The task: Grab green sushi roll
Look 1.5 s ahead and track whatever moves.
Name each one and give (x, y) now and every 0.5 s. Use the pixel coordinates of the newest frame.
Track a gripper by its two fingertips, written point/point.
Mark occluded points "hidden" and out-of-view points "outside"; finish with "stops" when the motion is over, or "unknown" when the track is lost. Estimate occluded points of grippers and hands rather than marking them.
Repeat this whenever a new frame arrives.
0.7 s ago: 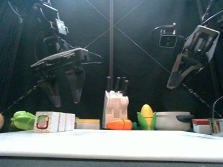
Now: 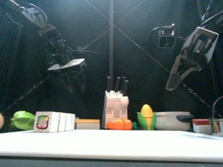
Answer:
left gripper: (71, 93)/(83, 92) (68, 101)/(81, 100) (65, 110)/(80, 107) (62, 116)/(80, 115)
right gripper: (170, 91)/(167, 89) (171, 93)/(167, 92) (171, 95)/(167, 94) (171, 96)/(167, 95)

